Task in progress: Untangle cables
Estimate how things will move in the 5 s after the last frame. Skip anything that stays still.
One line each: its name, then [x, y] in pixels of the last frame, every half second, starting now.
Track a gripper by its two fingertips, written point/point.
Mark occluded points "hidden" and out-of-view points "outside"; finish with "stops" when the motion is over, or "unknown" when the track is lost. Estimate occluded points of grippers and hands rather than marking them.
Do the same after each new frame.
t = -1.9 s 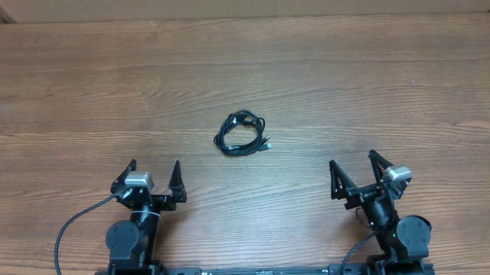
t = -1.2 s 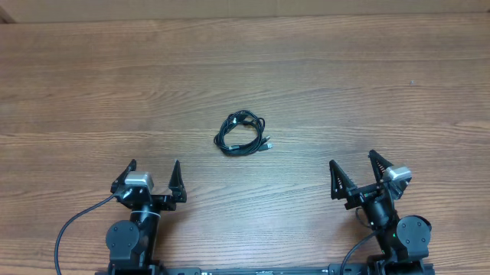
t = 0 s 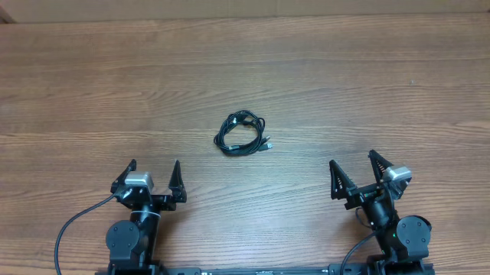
black coiled cable bundle: [241, 134] [241, 134] [241, 134] [241, 134] [241, 134] [241, 134] [246, 134] [248, 114] [253, 98] [270, 79] [268, 104]
robot's left gripper: [137, 162]/[177, 162] [137, 162]/[177, 162] [143, 140]/[184, 148] [163, 100]/[200, 103] [195, 101]/[222, 102] [204, 122]/[222, 124] [219, 122]/[234, 128] [225, 128]/[226, 128] [233, 99]/[233, 99] [250, 70]/[251, 70] [249, 91]/[249, 91]
robot's right gripper: [333, 160]/[367, 151] [332, 161]/[366, 151] [315, 167]/[342, 150] [308, 133]/[332, 126] [302, 125]/[320, 129] [309, 119]/[327, 124] [308, 116]/[328, 120] [304, 118]/[324, 122] [282, 122]/[298, 129] [293, 89]/[307, 100] [306, 86]/[318, 97]

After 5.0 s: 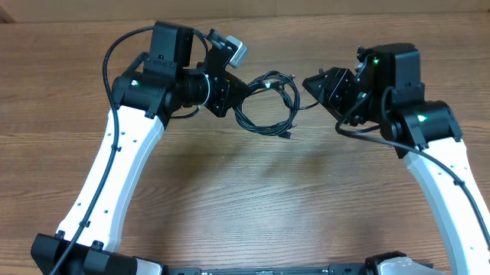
black coiled cable bundle: [268, 104] [265, 92] [261, 81] [262, 74] [271, 88] [274, 101] [263, 91] [252, 102] [246, 101] [246, 95] [248, 82]
robot's left gripper: [249, 91]/[249, 91] [231, 84]/[231, 84] [233, 79]/[233, 79] [238, 65]/[238, 65] [258, 85]/[258, 85] [252, 86]/[253, 86] [245, 72]/[245, 72] [233, 98]/[233, 98] [230, 105]/[230, 104] [229, 98]/[229, 98] [228, 100]/[229, 99]
robot's right gripper: [306, 86]/[318, 97] [296, 86]/[305, 96] [292, 83]/[292, 83] [286, 90]/[286, 90] [261, 102]/[264, 104] [278, 91]/[293, 100] [291, 93]/[301, 99] [271, 104]/[284, 103] [285, 108]/[306, 107] [275, 104]/[290, 110] [263, 85]/[270, 93]

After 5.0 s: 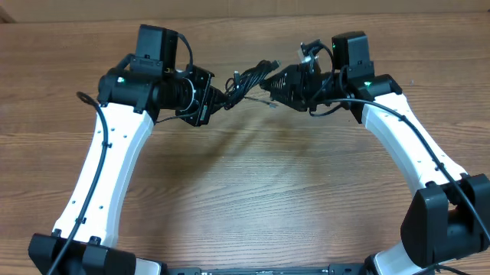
black coiled cable bundle: [248, 82] [241, 73] [249, 79] [264, 93] [273, 103] [274, 108] [271, 114] [268, 118] [267, 120] [266, 121] [264, 115]
robot's left gripper: [228, 100]/[229, 99] [234, 89]/[234, 88] [238, 75]/[238, 75] [249, 90]/[249, 90] [251, 96]/[252, 96] [223, 104]/[239, 101] [244, 107]/[251, 107] [252, 111]/[253, 106] [249, 76]/[264, 64] [274, 84]/[277, 67] [285, 90]/[289, 71]
robot's right gripper: [263, 85]/[270, 93] [244, 86]/[249, 97] [271, 91]/[279, 101] [286, 111]/[300, 119] [288, 110]/[289, 110] [291, 101]/[291, 101] [285, 110]/[285, 110] [283, 109]/[283, 109] [284, 120]/[285, 120] [285, 119]/[285, 119] [283, 111]/[283, 111]

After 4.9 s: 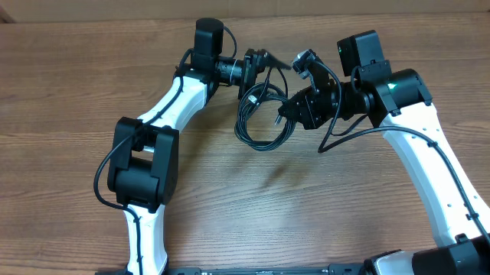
black coiled cable bundle: [264, 115] [265, 119] [265, 120] [265, 106] [275, 102] [284, 98] [294, 93] [286, 87] [278, 81] [277, 78] [290, 65]
robot's left gripper: [284, 95]/[290, 68] [292, 102]/[301, 69] [293, 82]/[293, 82] [285, 29]/[285, 29] [288, 13]/[288, 13] [261, 61]/[261, 61] [289, 106]/[289, 106] [273, 79]/[301, 81] [211, 66]/[245, 60] [249, 74]/[260, 77] [280, 82]/[281, 83]
robot's right gripper: [283, 111]/[283, 111] [283, 112]/[283, 112] [283, 118]/[283, 118] [286, 112]/[286, 112] [305, 100]/[305, 100] [307, 95]/[307, 95] [306, 94]/[307, 94] [299, 97]/[299, 97] [291, 91]/[291, 91] [291, 88]/[291, 88] [289, 73]/[289, 73]

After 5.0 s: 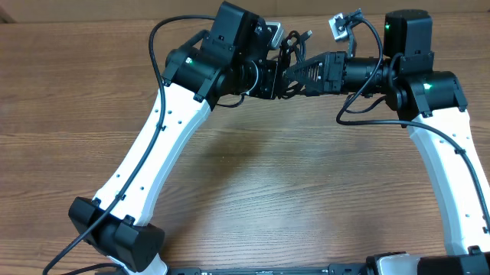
black coiled cable bundle: [290, 65] [275, 66] [273, 63] [269, 74] [237, 84] [191, 95] [145, 105] [197, 122] [209, 147] stops
robot's left gripper: [280, 82]/[281, 83] [232, 72]/[258, 70] [179, 65]/[204, 54] [226, 68]/[239, 59] [236, 81]/[250, 76] [241, 84]/[242, 84] [172, 64]/[173, 64] [226, 90]/[226, 90] [203, 113]/[221, 108] [187, 124]/[203, 127] [191, 130]/[197, 133]
robot's right gripper: [289, 73]/[289, 73] [290, 73]/[290, 73] [290, 70]/[290, 70] [287, 86]/[287, 86] [288, 88]/[288, 88] [290, 88]/[290, 88] [336, 92]/[338, 92] [311, 97]/[320, 100] [309, 98]/[323, 102] [309, 102]/[324, 105] [312, 103]/[328, 106]

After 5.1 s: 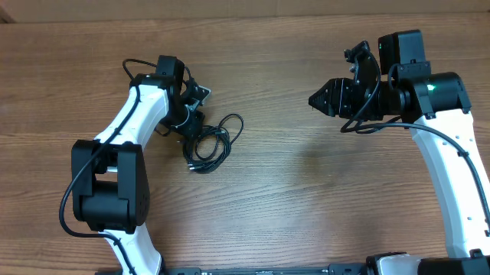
black coiled cable bundle: [209, 147] [207, 145] [198, 115] [266, 78] [266, 80] [272, 97] [283, 114] [294, 132] [249, 131] [240, 131] [242, 130]
robot's left gripper: [193, 130]/[200, 133] [191, 135]/[197, 138] [202, 111]/[202, 111] [263, 73]/[263, 73] [266, 73]/[266, 73] [276, 78]/[276, 78] [264, 83]/[267, 82] [250, 102]/[261, 101] [246, 99]/[258, 98] [230, 121]/[240, 120] [230, 135]/[231, 134]
robot's right gripper: [312, 102]/[329, 105] [312, 102]/[329, 105] [302, 98]/[318, 101] [284, 89]/[299, 97] [273, 72]/[284, 81] [278, 88]/[279, 89] [288, 114]/[288, 114] [293, 116]/[293, 116] [260, 119]/[278, 125] [291, 114]/[309, 122] [285, 116]/[302, 122]

